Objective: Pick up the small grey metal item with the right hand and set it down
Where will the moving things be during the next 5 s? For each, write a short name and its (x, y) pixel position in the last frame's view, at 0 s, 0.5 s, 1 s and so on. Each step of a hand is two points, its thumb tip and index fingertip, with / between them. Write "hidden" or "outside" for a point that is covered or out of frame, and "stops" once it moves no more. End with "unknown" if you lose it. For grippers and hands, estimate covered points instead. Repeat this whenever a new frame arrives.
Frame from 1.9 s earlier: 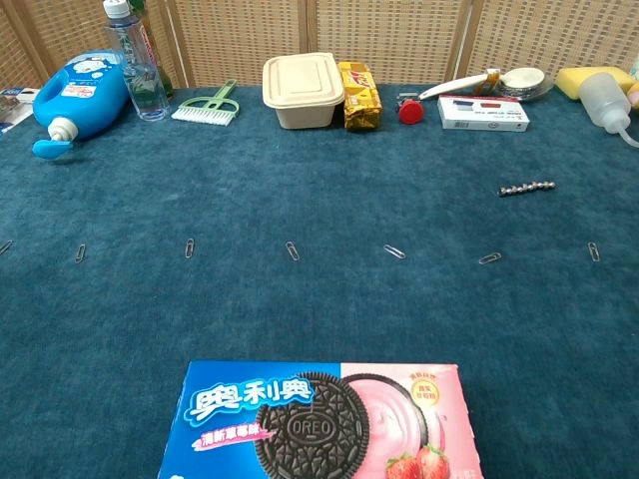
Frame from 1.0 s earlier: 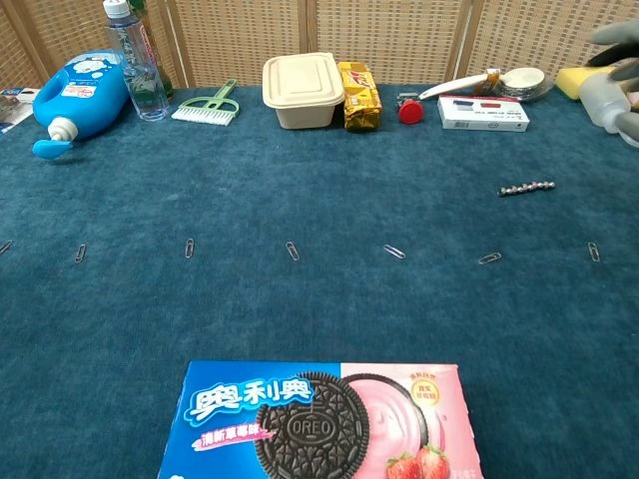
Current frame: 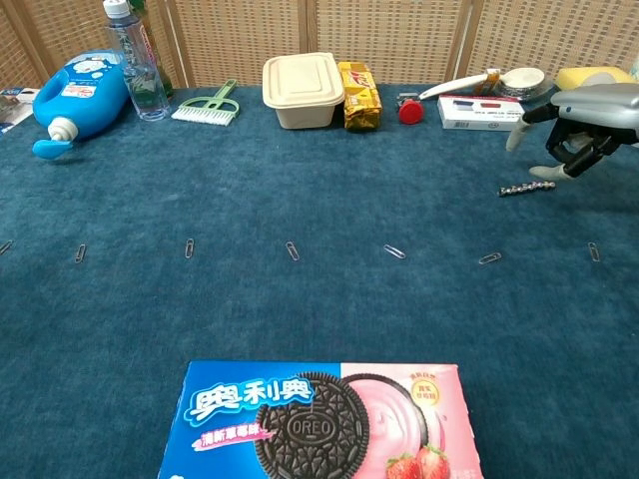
right robot hand: (531, 171)/(509, 149) (548, 162)/(503, 119) (566, 178)/(518, 126) (572, 191)/(534, 147) (562, 194)/(543, 174) (552, 193)/(540, 177) (545, 189)/(537, 177) (543, 189)/(538, 179) stops

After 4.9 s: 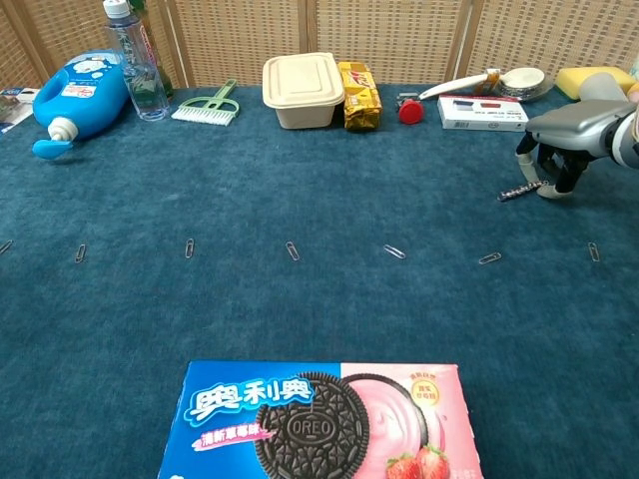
silver magnetic bead stick: (523, 191) (519, 180) (530, 166) (552, 165) (584, 188) (606, 213) (613, 224) (592, 196) (549, 158) (516, 149) (502, 180)
metal paper clip: (594, 251) (594, 251) (594, 251) (594, 251) (594, 251) (594, 251) (589, 247) (569, 222) (528, 185) (498, 176) (504, 199)
right robot hand: (538, 192)/(535, 183) (537, 177)/(534, 169) (548, 158)/(545, 150) (570, 154)/(566, 146) (603, 177)/(598, 169) (626, 201)/(620, 193) (632, 212)/(627, 204) (608, 185)/(604, 177) (561, 145)/(559, 138) (526, 137)/(525, 130) (540, 119)/(522, 69)

